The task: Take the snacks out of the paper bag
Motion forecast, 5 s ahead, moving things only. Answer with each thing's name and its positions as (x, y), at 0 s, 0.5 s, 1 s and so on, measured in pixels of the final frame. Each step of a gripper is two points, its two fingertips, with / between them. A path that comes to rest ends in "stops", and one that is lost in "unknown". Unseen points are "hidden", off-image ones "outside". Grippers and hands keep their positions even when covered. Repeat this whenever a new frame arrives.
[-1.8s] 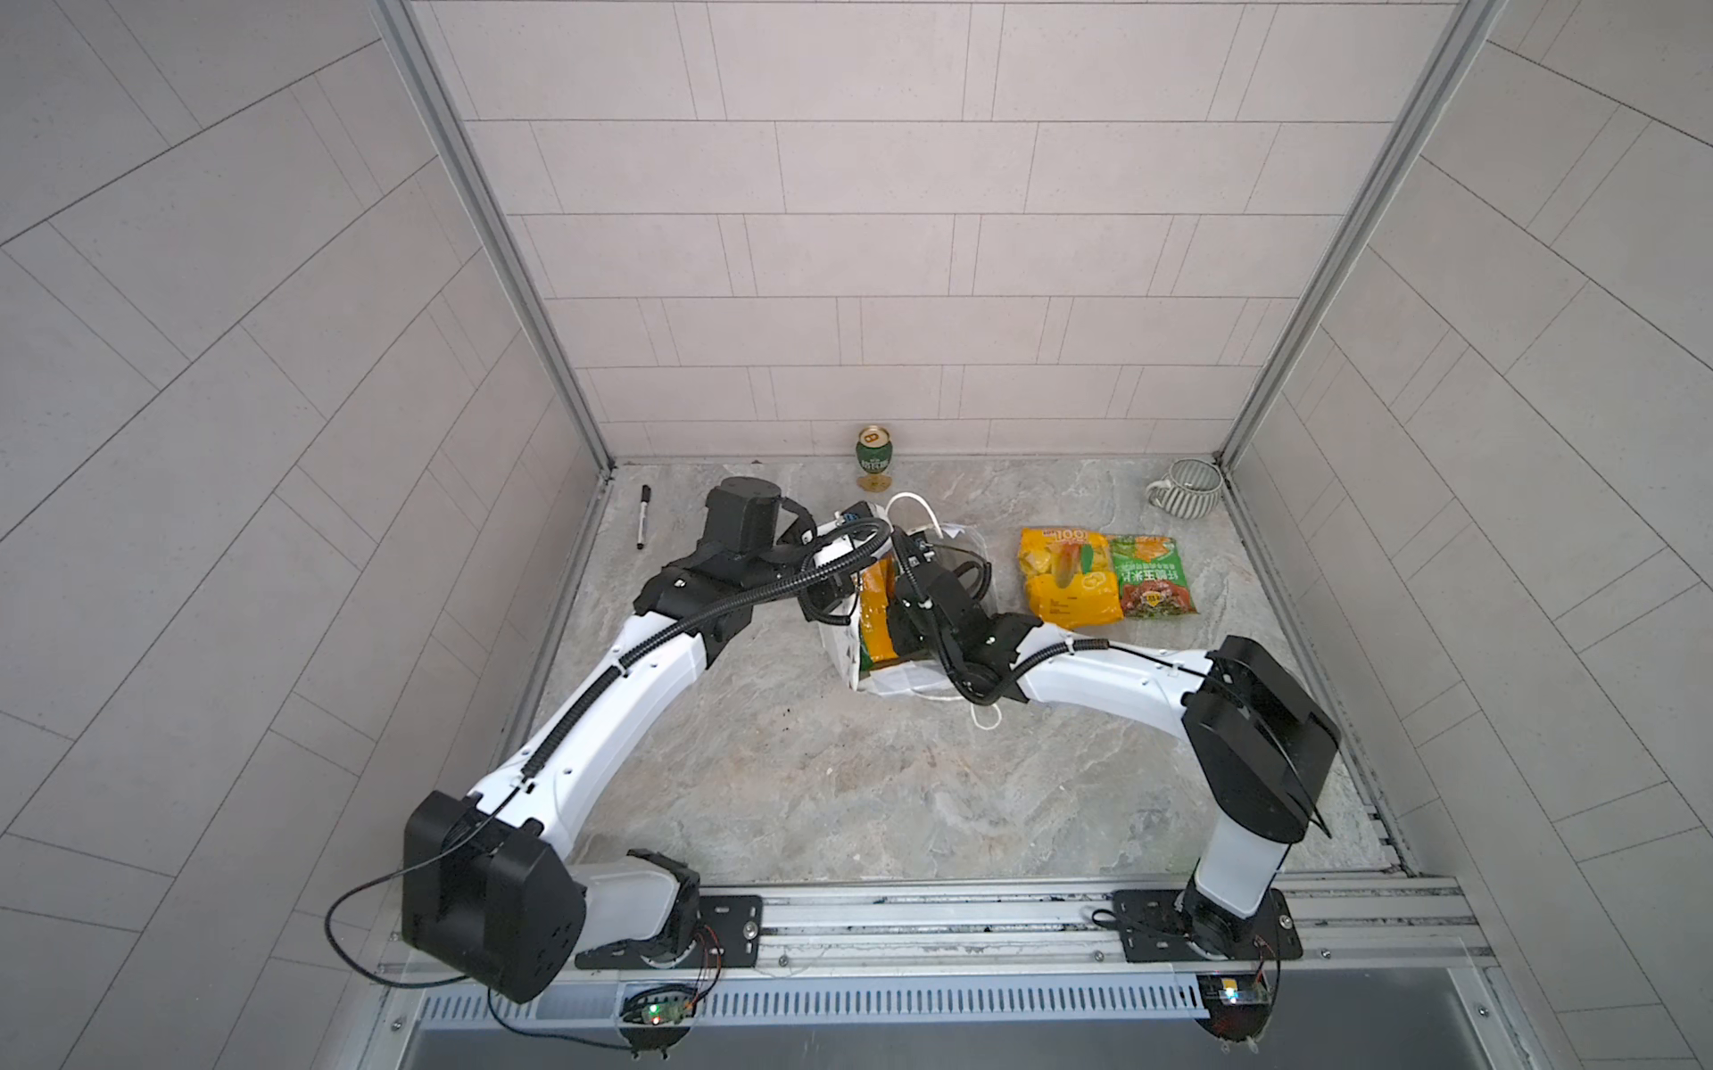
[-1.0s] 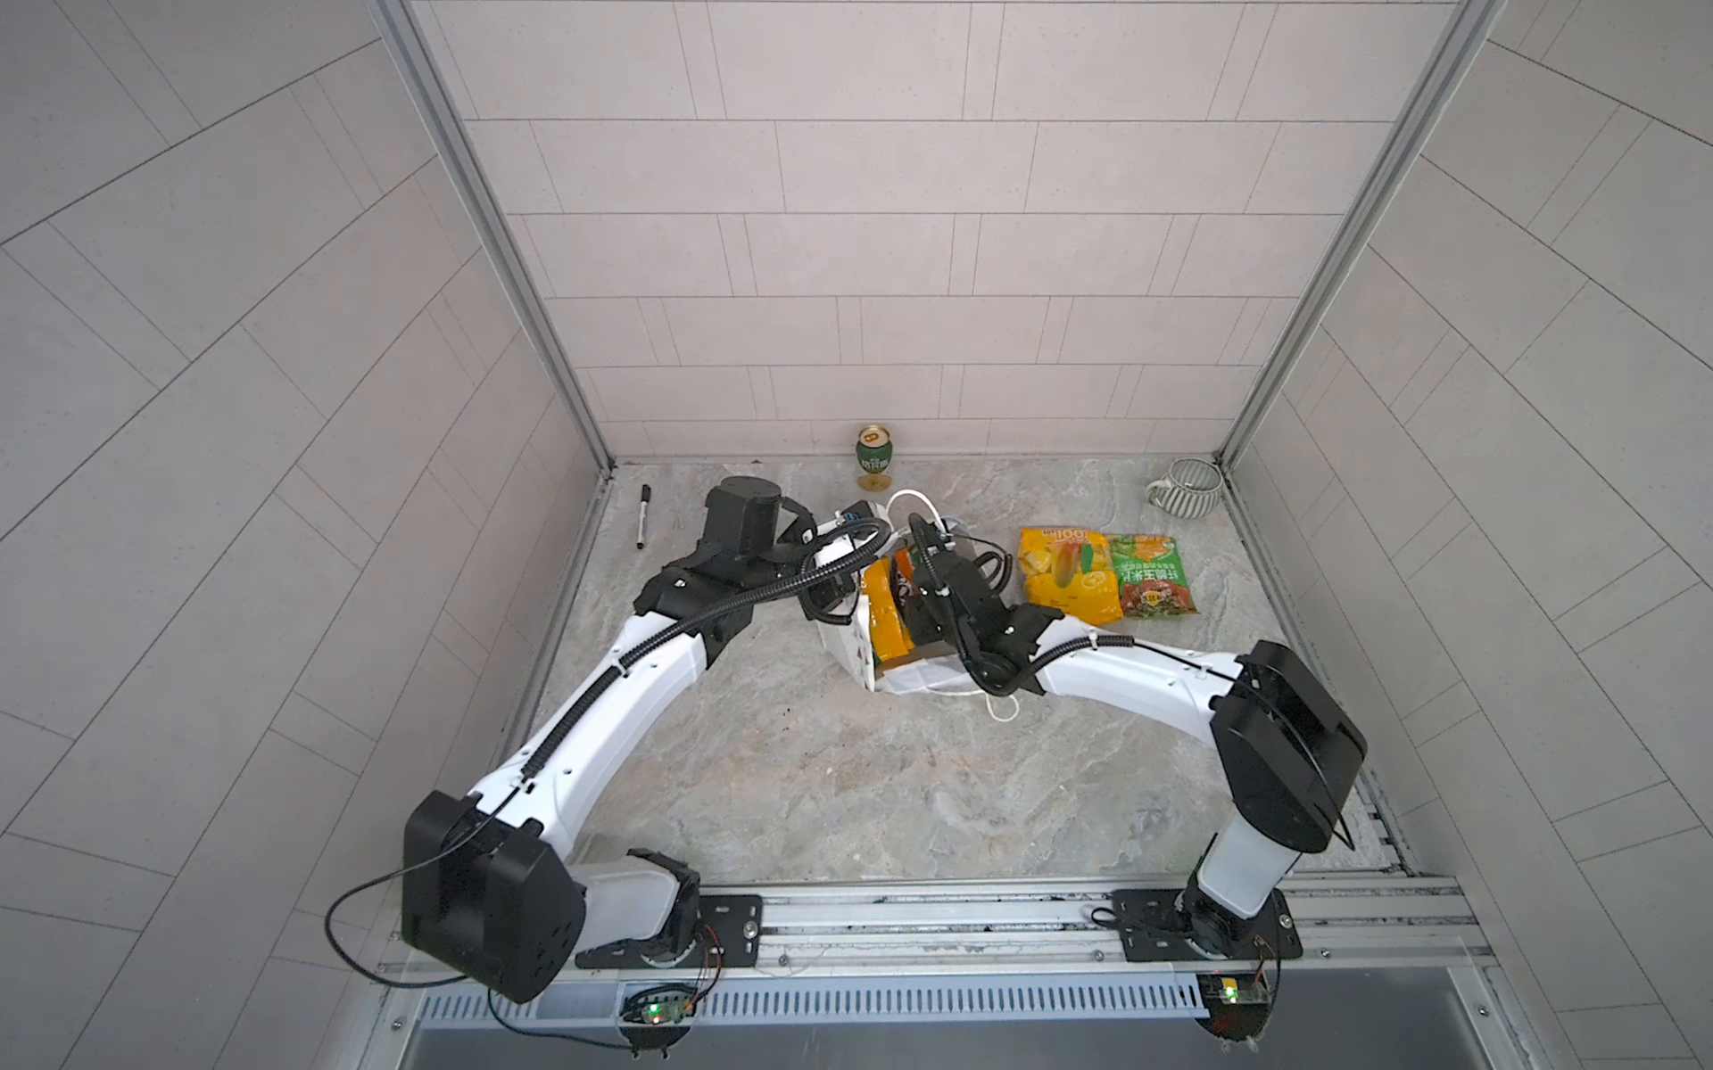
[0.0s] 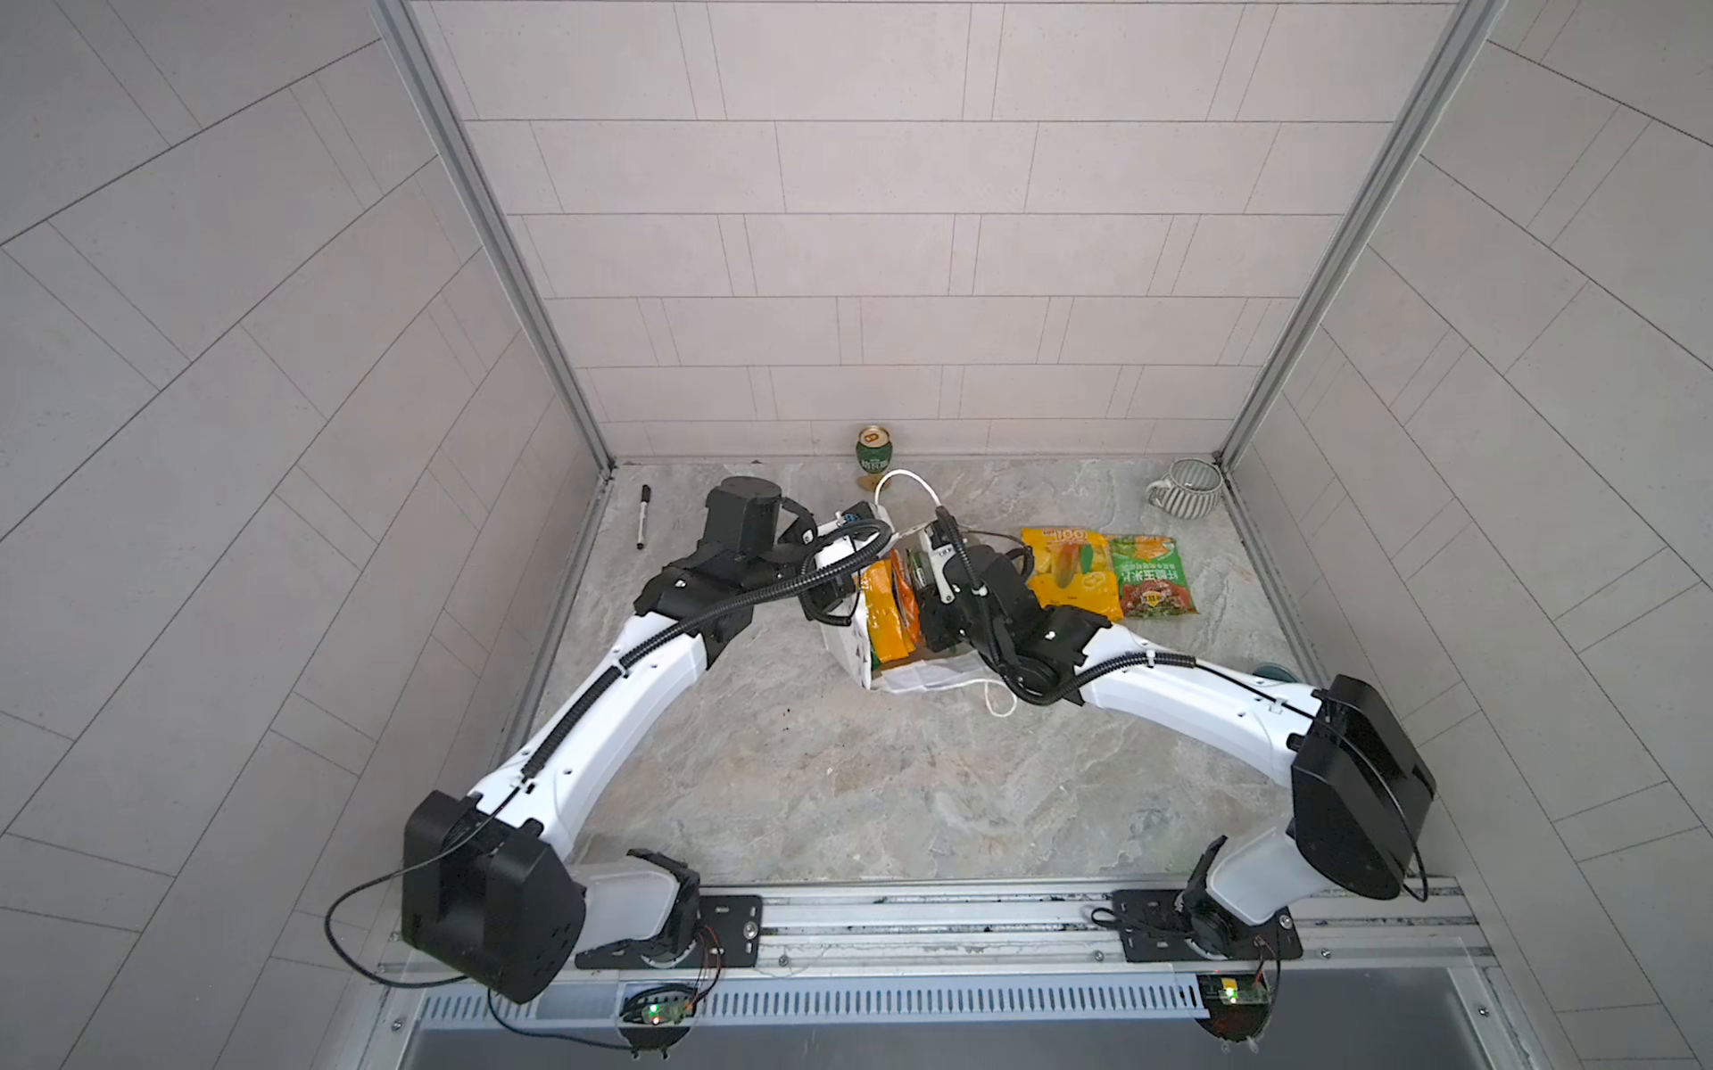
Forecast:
green Fox's candy packet: (934, 599) (934, 596) (934, 592) (937, 590) (982, 574) (1072, 550) (1102, 591) (1120, 640) (1148, 668) (1161, 679) (1177, 686)
right gripper: (929, 607)/(934, 597) (927, 601)/(932, 592) (928, 591)/(934, 583) (943, 581)/(949, 573) (1002, 559)/(1008, 551) (1089, 526)/(1094, 518) (1111, 563)/(1116, 555) (1121, 614)/(1127, 606) (1146, 643)/(1151, 635) (1156, 648)/(1162, 639) (1139, 684)/(1147, 673)

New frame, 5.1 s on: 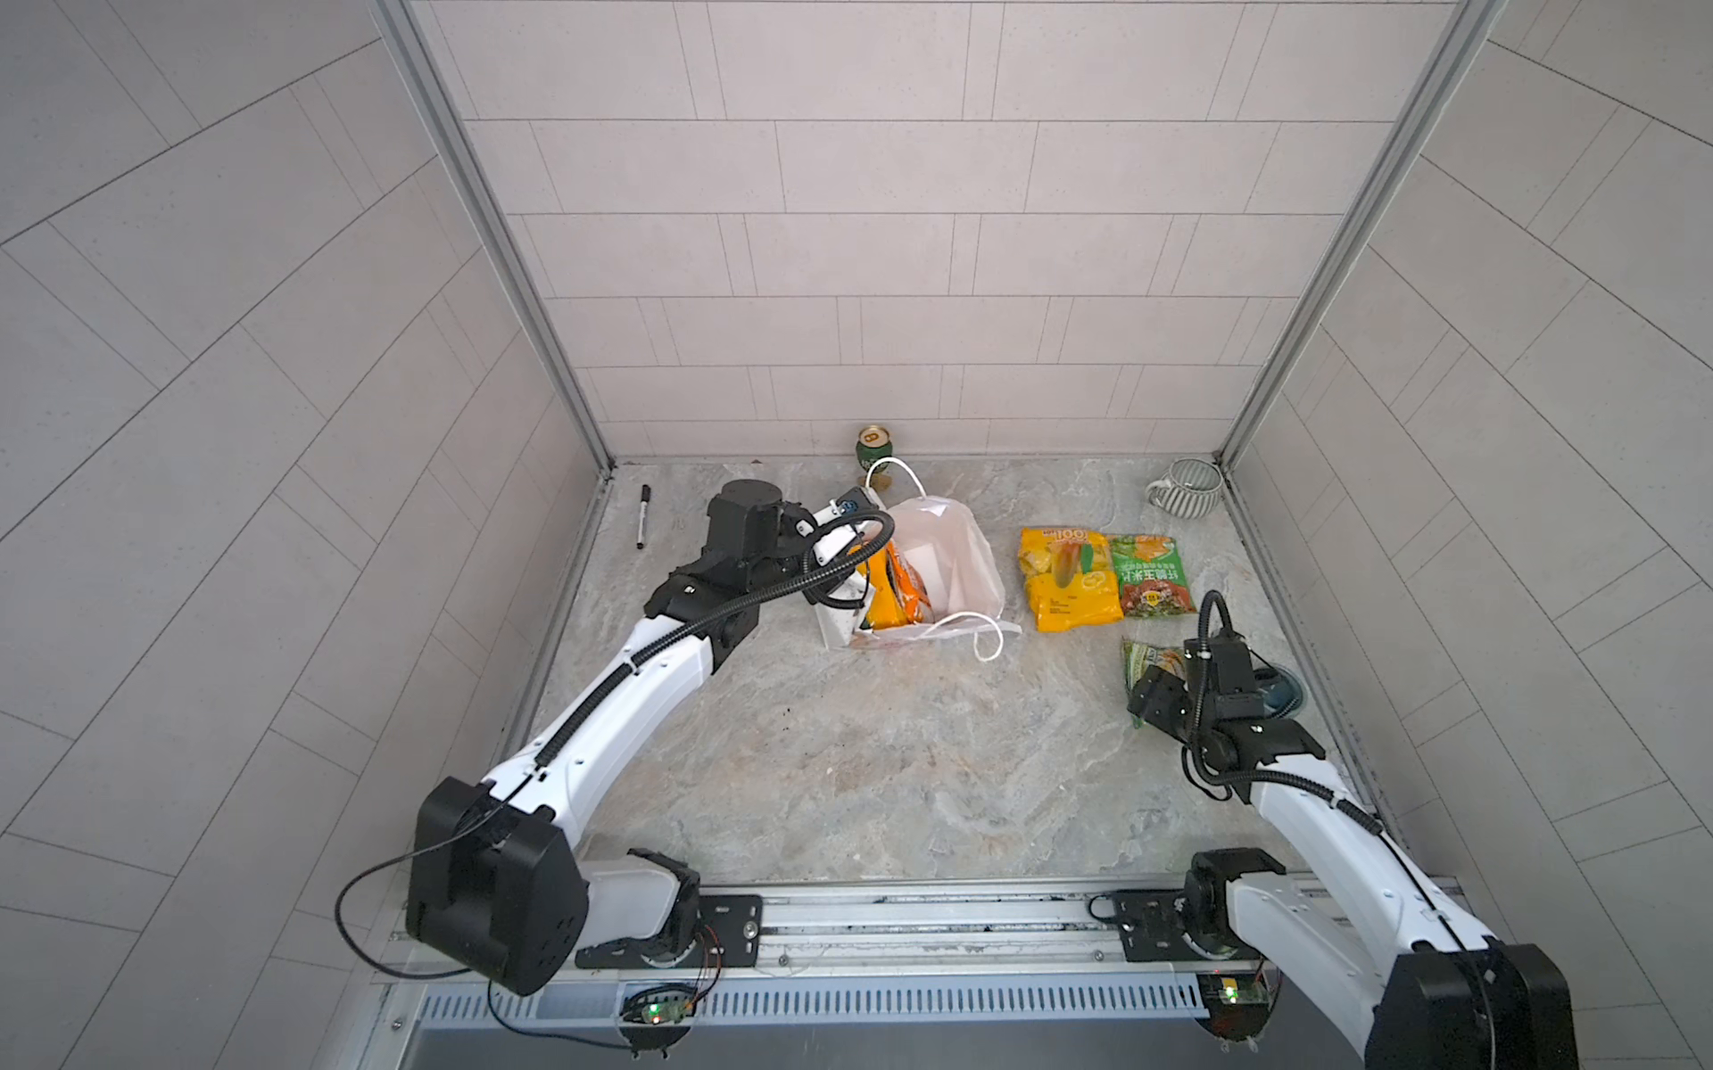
right gripper: (1132, 701)/(1140, 690) (1140, 693)/(1148, 683) (1140, 690)/(1148, 679) (1134, 690)/(1142, 679) (1129, 690)/(1137, 679) (1127, 683)/(1135, 673) (1126, 666)/(1134, 655) (1109, 662)/(1117, 651) (1090, 679)/(1098, 669) (1095, 677)/(1103, 666) (1108, 663)/(1116, 653)

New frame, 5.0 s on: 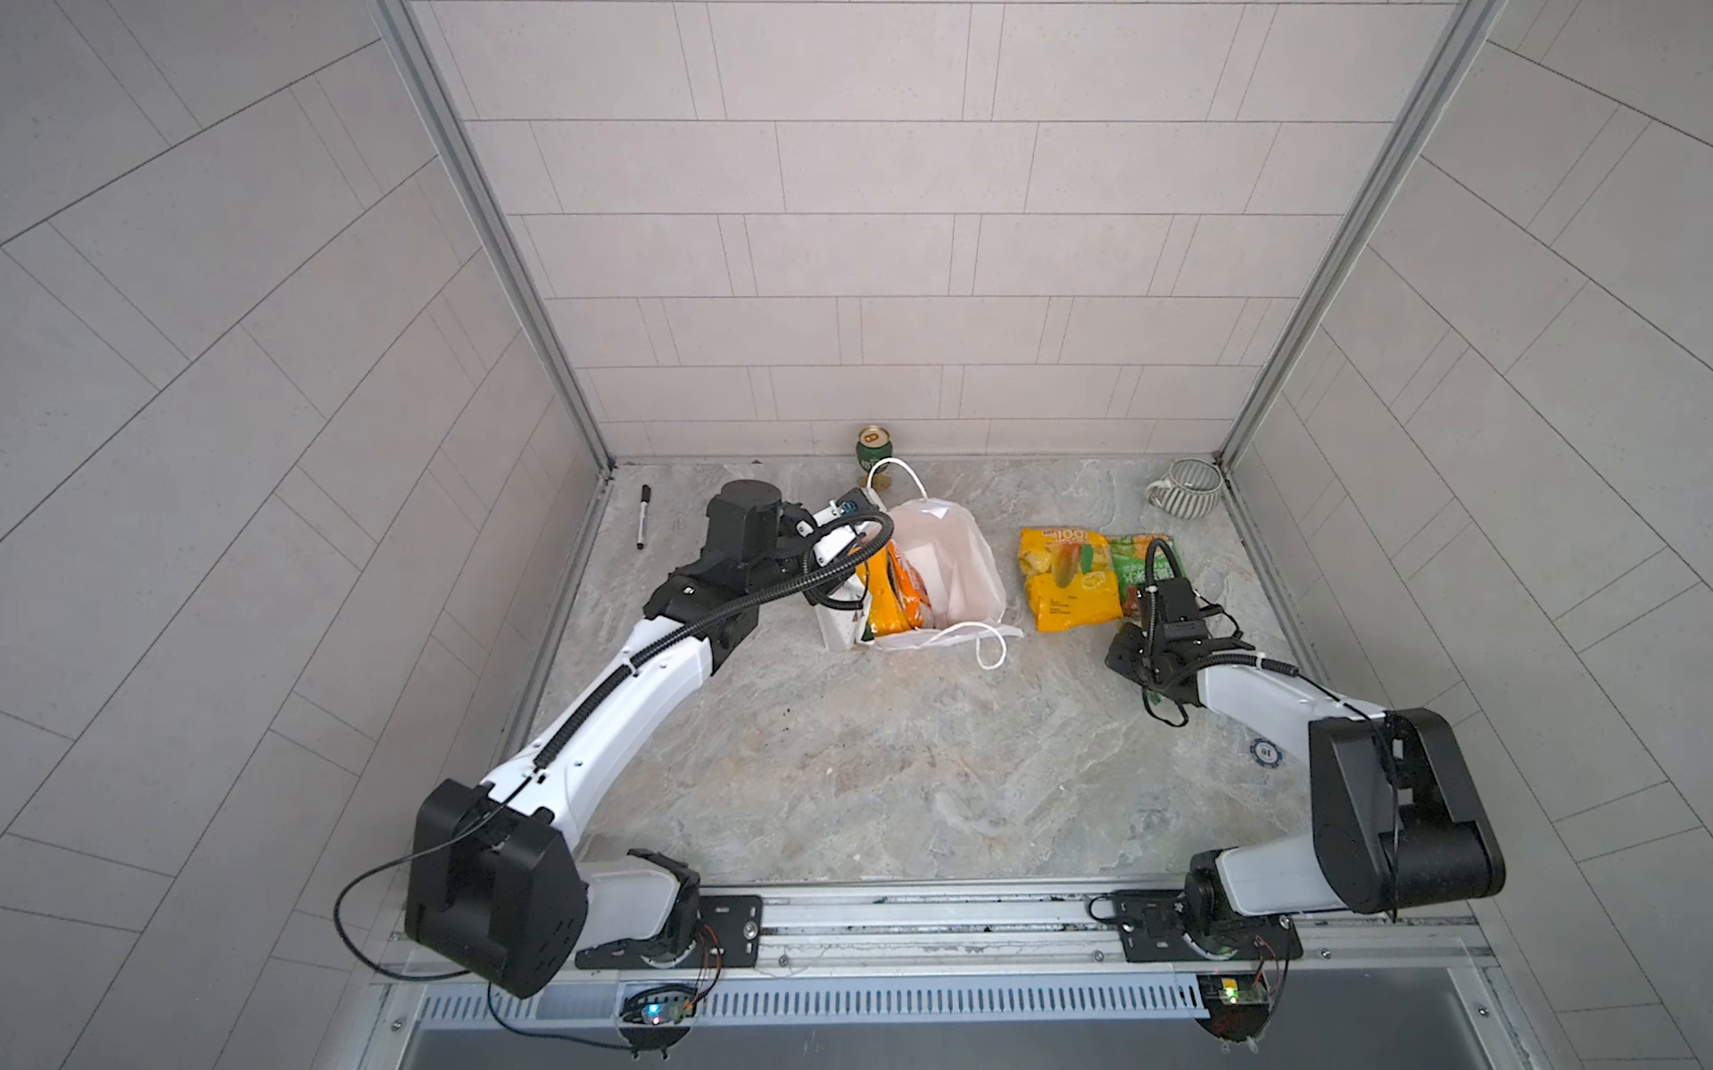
white paper bag: (915, 575) (915, 575) (919, 592) (923, 609) stops
yellow snack pouch: (883, 588) (883, 588) (886, 600) (889, 612) stops
left gripper: (865, 570)/(856, 575) (865, 570)/(856, 575) (867, 582)/(859, 588) (870, 595)/(862, 600) stops
right gripper: (1108, 663)/(1116, 653) (1116, 623)/(1124, 613) (1057, 630)/(1063, 615) (998, 638)/(1003, 618) (939, 645)/(942, 621) (915, 639)/(921, 615) (910, 633)/(922, 610) (906, 626)/(922, 607) (907, 615)/(915, 605) (918, 613)/(923, 605) (937, 607)/(942, 599)

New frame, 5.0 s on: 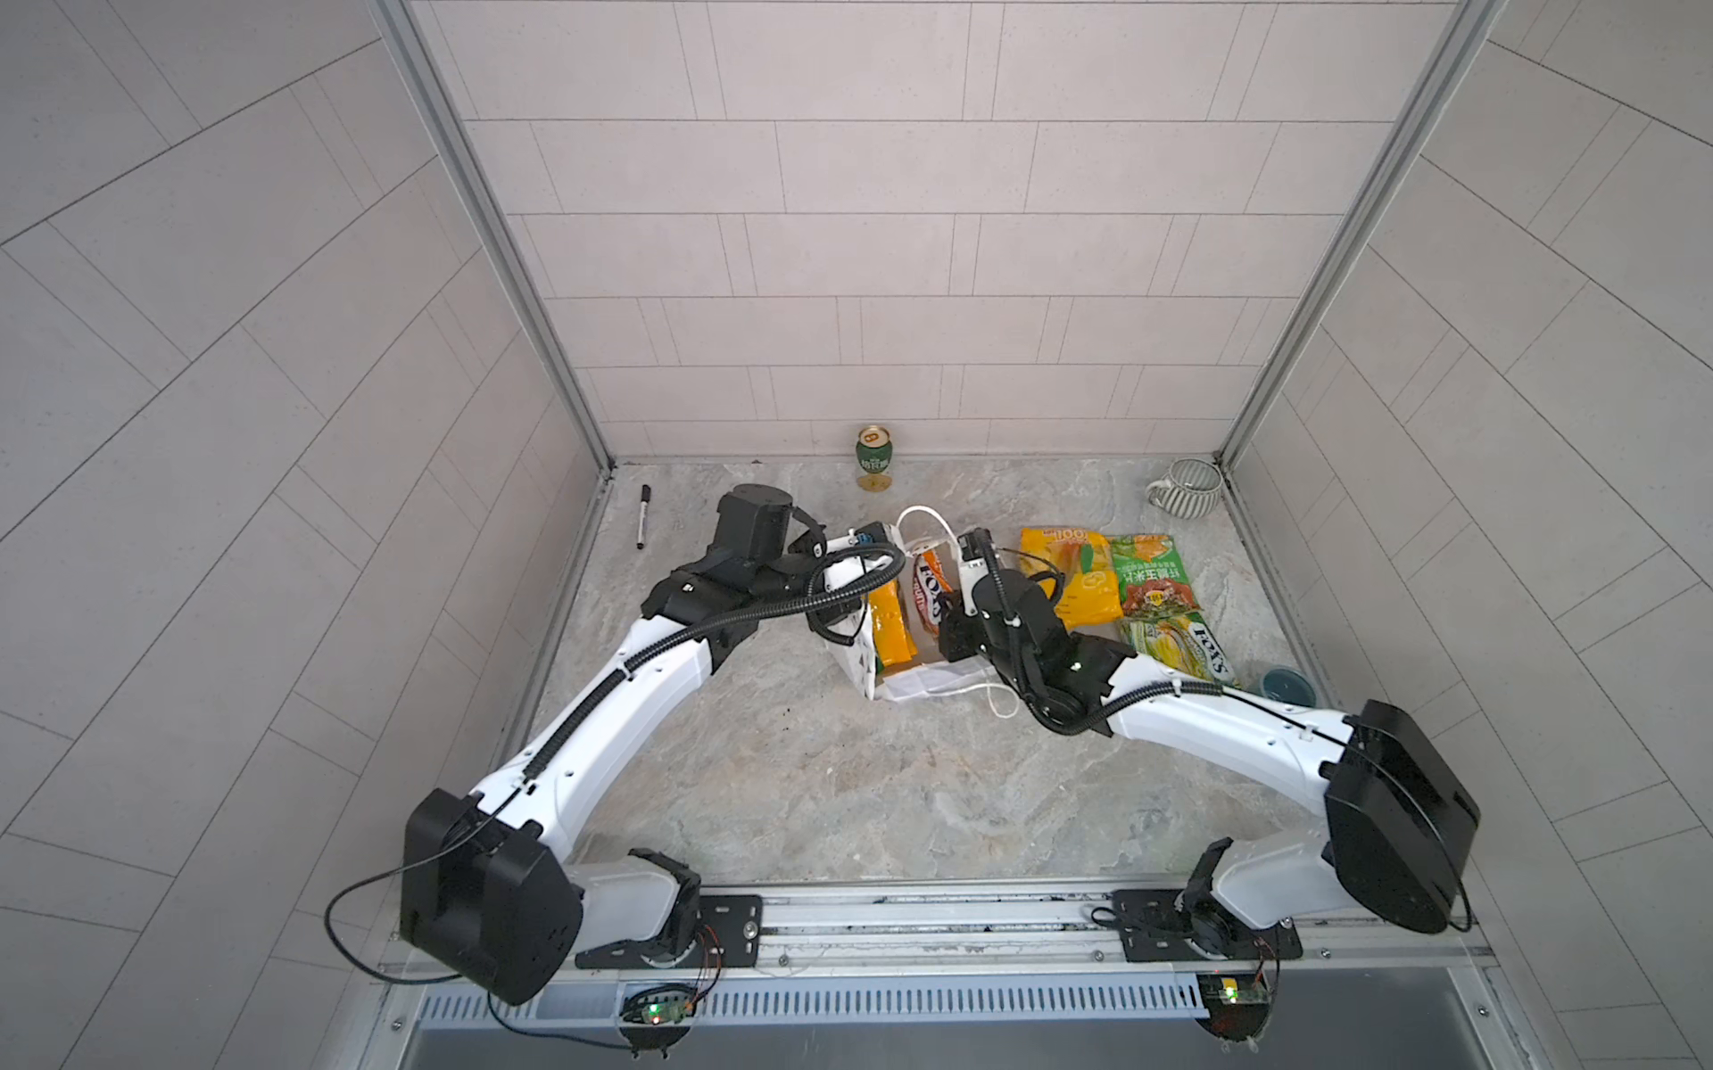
orange Fox's candy packet: (929, 599) (934, 597) (953, 604) (1025, 556) (1070, 534) (1079, 617) (1073, 654) stops
right gripper: (937, 607)/(942, 599) (947, 610)/(953, 602) (966, 617)/(972, 609) (1035, 569)/(1041, 562) (1078, 546)/(1083, 540) (1082, 620)/(1088, 614) (1078, 649)/(1083, 642) (1076, 656)/(1081, 646) (1095, 670)/(1100, 654) (1103, 665)/(1108, 646) (1089, 659)/(1095, 638)

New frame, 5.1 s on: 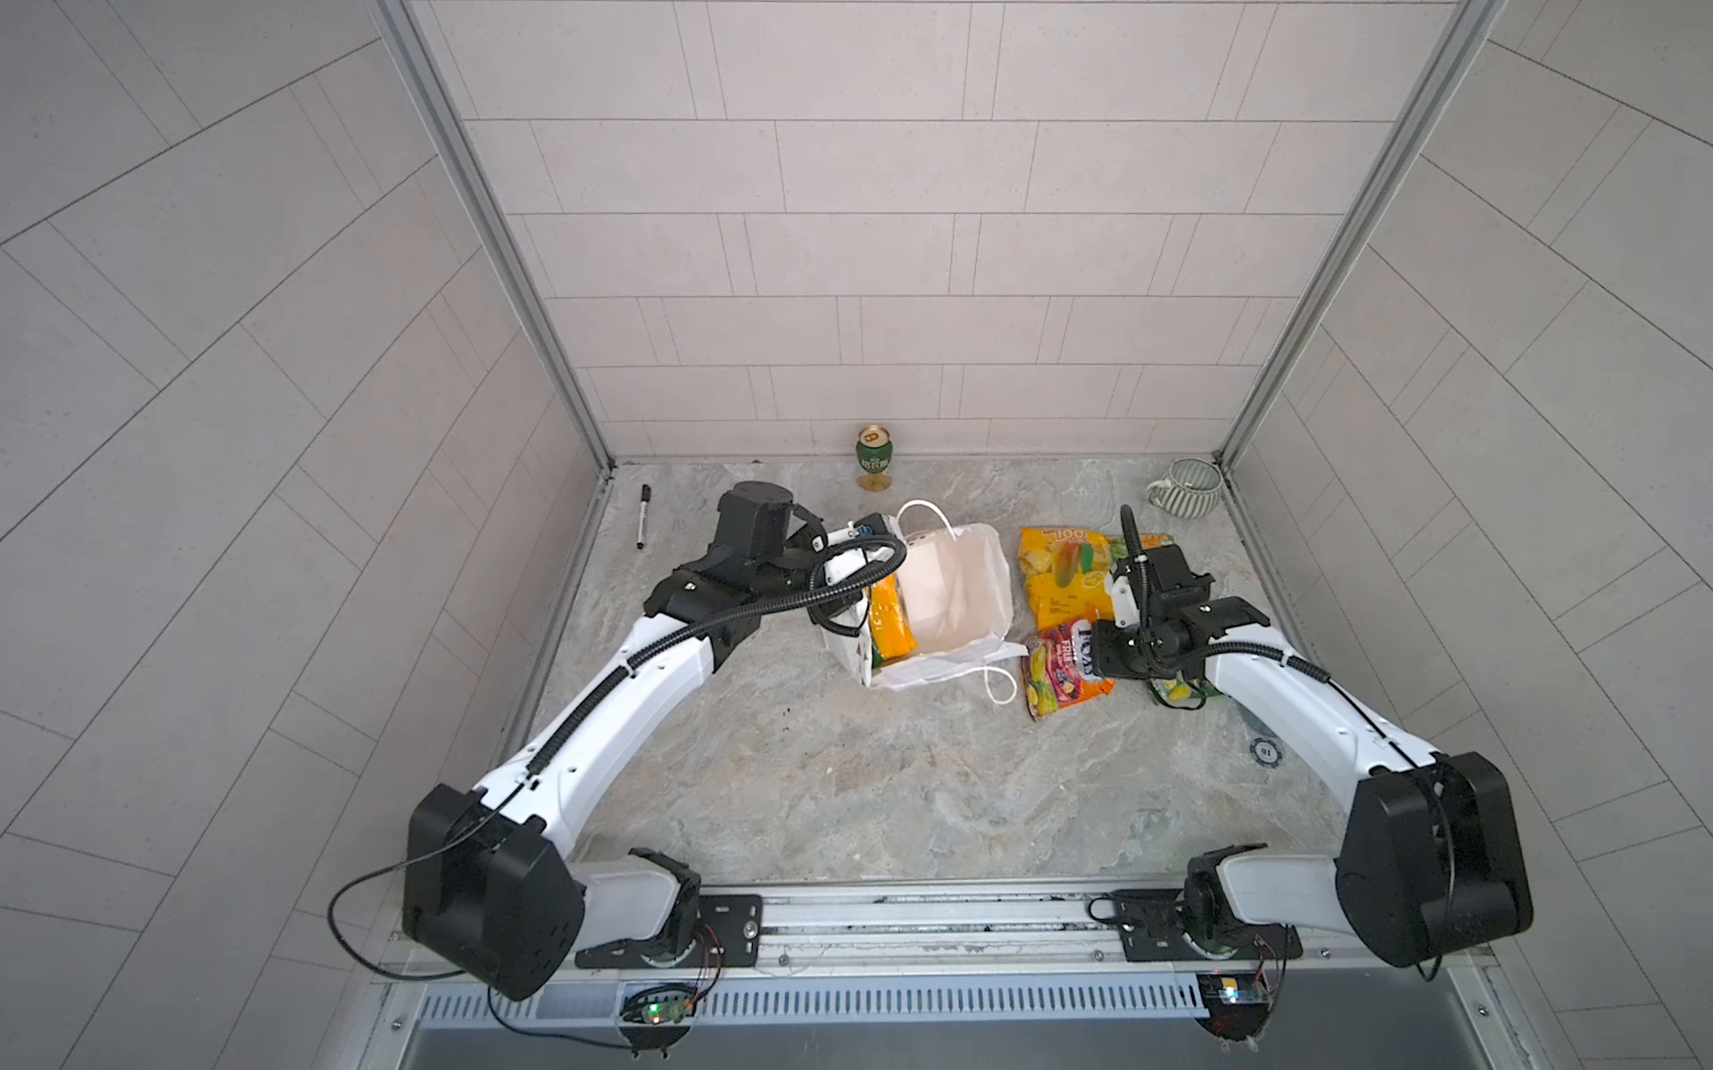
right gripper: (1087, 658)/(1092, 637) (1097, 661)/(1103, 639) (1103, 647)/(1108, 629) (1084, 709)/(1091, 694) (1081, 709)/(1089, 696) (1068, 696)/(1075, 682) (1041, 684)/(1048, 667) (1014, 671)/(1020, 653) (1011, 669)/(1016, 650) (1014, 666)/(1019, 645) (1007, 623)/(1018, 602)

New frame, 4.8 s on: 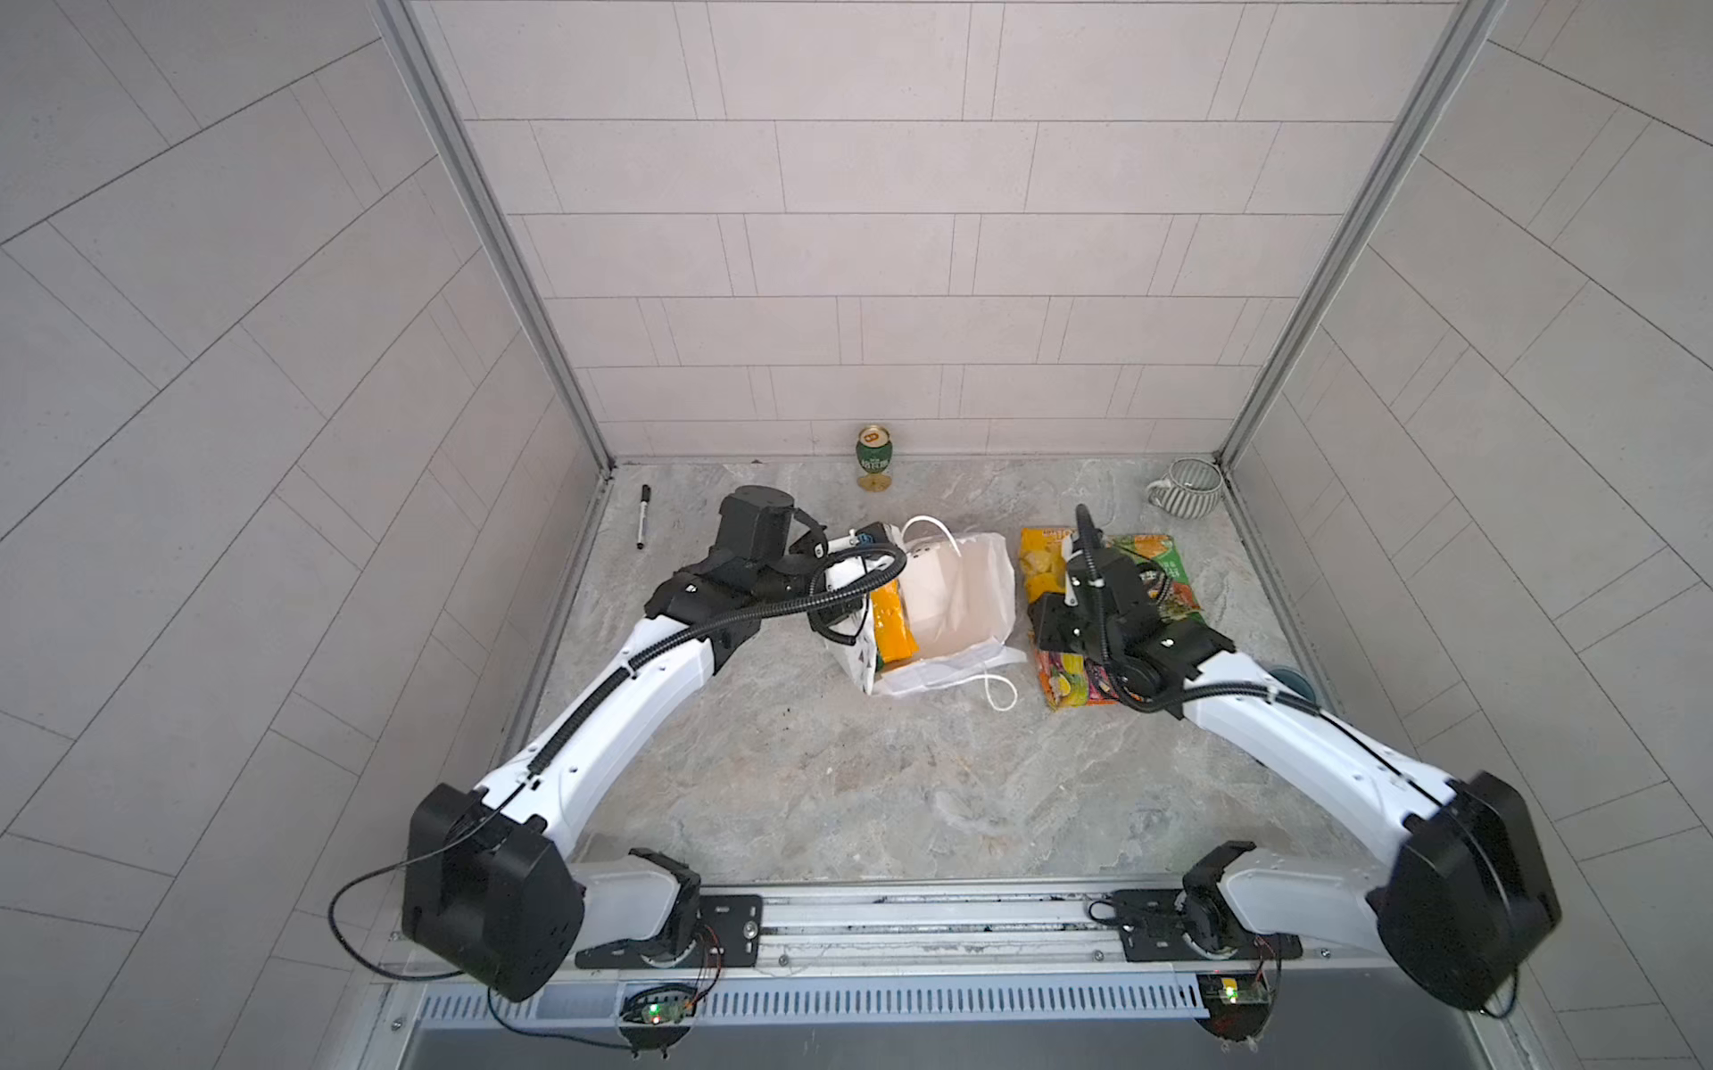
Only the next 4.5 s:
right gripper: (1031, 634)/(1033, 607) (972, 607)/(996, 594) (930, 622)/(954, 608) (918, 635)/(942, 620) (913, 642)/(937, 626) (889, 638)/(913, 623) (876, 629)/(900, 616) (883, 625)/(898, 614) (896, 621)/(903, 611) (914, 615)/(920, 606)

